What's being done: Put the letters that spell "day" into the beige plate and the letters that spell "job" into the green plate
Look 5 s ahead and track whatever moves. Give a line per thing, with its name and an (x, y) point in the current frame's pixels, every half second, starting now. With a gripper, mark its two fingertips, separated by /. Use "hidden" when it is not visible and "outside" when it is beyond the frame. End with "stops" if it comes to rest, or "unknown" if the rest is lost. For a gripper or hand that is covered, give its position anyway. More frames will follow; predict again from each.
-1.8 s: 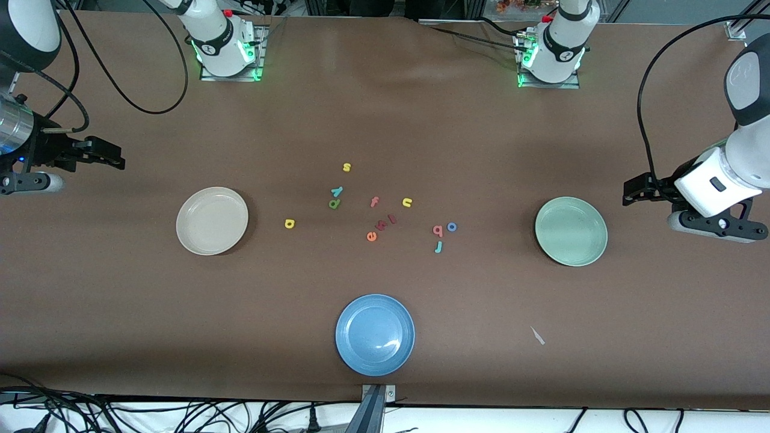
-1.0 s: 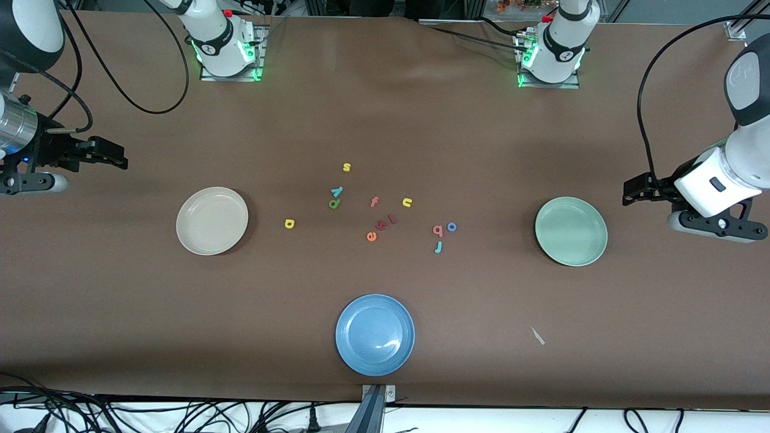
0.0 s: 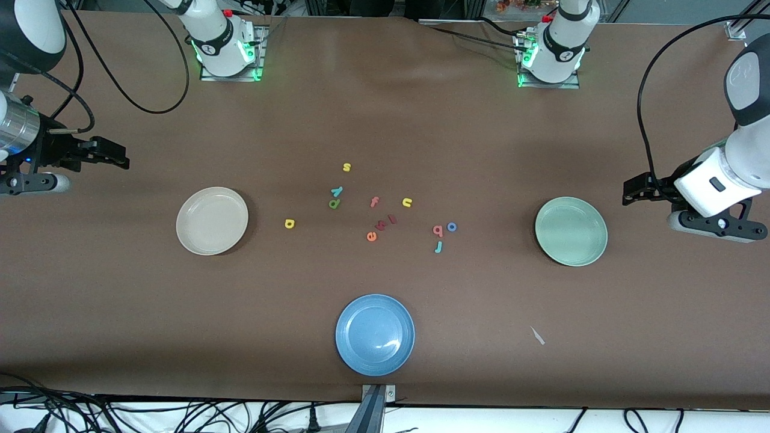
robot's left gripper: (626, 200)/(672, 209) (625, 200)/(671, 209) (597, 199)/(641, 207) (509, 204)/(547, 203) (467, 212)/(499, 205) (447, 227)/(475, 216) (443, 226)/(465, 217) (443, 223)/(460, 216) (445, 227)/(460, 221) stops
robot's right gripper: (82, 167)/(126, 164) (83, 167)/(127, 164) (88, 167)/(131, 164) (95, 167)/(139, 164) (121, 170)/(162, 165) (135, 170)/(176, 164) (170, 172)/(212, 165) (242, 183)/(280, 182) (293, 187)/(327, 194) (309, 183)/(339, 192) (316, 184)/(344, 195)

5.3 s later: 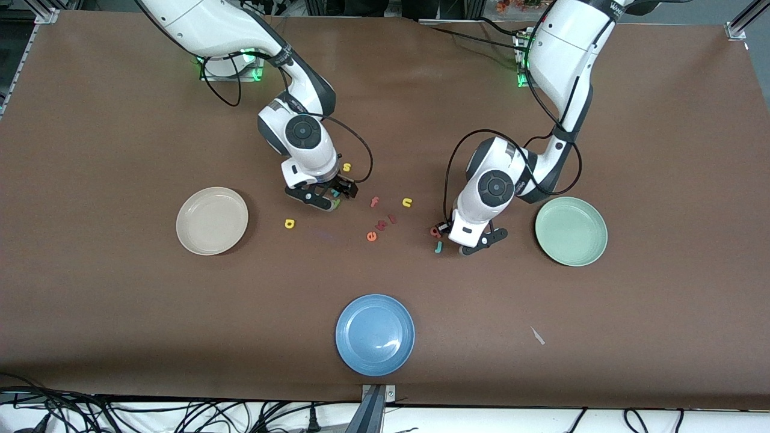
teal letter y: (337, 191) (337, 191) (337, 192) (336, 194) hidden hidden (221, 205) (213, 220) hidden (221, 226) (221, 226)
robot's left gripper: (446, 229)/(456, 225) (447, 229)/(455, 226) (483, 231)/(492, 229) (551, 234)/(560, 233) (581, 232)/(590, 233) (569, 234)/(593, 236) (505, 238)/(538, 235) (440, 239)/(471, 231) (424, 230)/(450, 222) (424, 228)/(444, 222) (428, 228)/(437, 225)
robot's right gripper: (320, 184)/(347, 195) (322, 185)/(347, 196) (326, 187)/(344, 194) (334, 190)/(340, 192) (323, 193)/(326, 194) (270, 187)/(274, 188) (219, 197)/(223, 197) (202, 211)/(208, 210) (193, 211)/(221, 209) (246, 199)/(273, 203) (304, 200)/(329, 207)

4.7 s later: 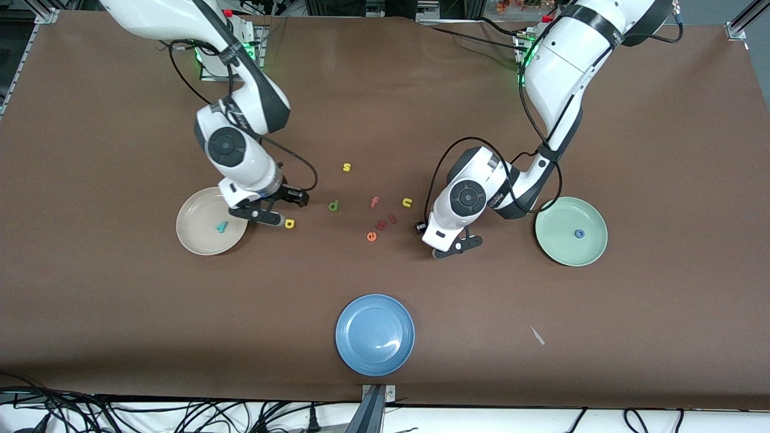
green letter d: (333, 206) (333, 206) (333, 206) (333, 206) hidden hidden hidden (233, 213) hidden hidden hidden
robot's left gripper: (424, 229)/(442, 223) (428, 229)/(437, 225) (428, 231)/(440, 227) (431, 232)/(439, 229) (450, 244)/(458, 241) (522, 237)/(532, 237) (560, 227)/(570, 227) (546, 230)/(574, 232) (471, 246)/(503, 238) (435, 256)/(463, 245) (427, 258)/(450, 250)
robot's right gripper: (275, 198)/(301, 204) (319, 200)/(344, 207) (320, 202)/(343, 209) (329, 206)/(339, 209) (318, 209)/(327, 211) (253, 205)/(263, 206) (211, 203)/(221, 202) (205, 204)/(228, 202) (238, 206)/(261, 207) (281, 211)/(302, 213) (277, 218)/(298, 220)

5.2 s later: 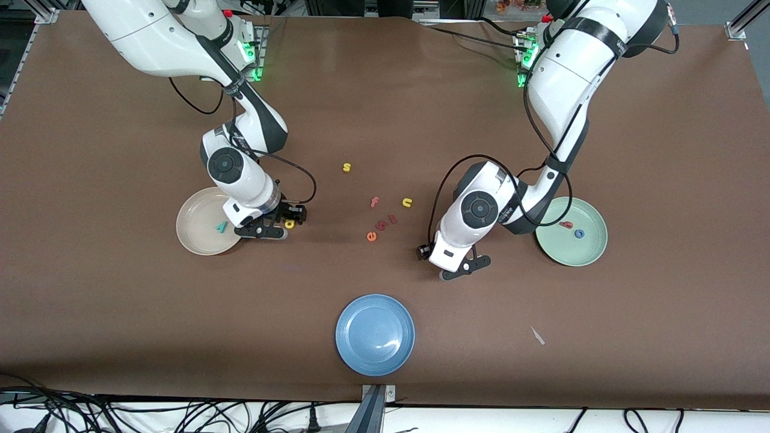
yellow letter a: (289, 224) (289, 224) (270, 222) hidden hidden hidden (197, 212) stops
robot's left gripper: (423, 256)/(446, 248) (427, 255)/(446, 248) (428, 255)/(445, 248) (430, 253)/(441, 249) (430, 252)/(441, 249) (470, 246)/(482, 243) (542, 233)/(555, 233) (546, 222)/(565, 222) (560, 223)/(597, 226) (595, 200)/(640, 204) (600, 198)/(646, 203)
robot's right gripper: (279, 220)/(300, 221) (282, 223)/(297, 224) (276, 224)/(285, 224) (198, 203)/(209, 201) (181, 200)/(201, 195) (170, 202)/(204, 195) (151, 207)/(187, 201) (104, 178)/(145, 173) (76, 145)/(124, 140) stops

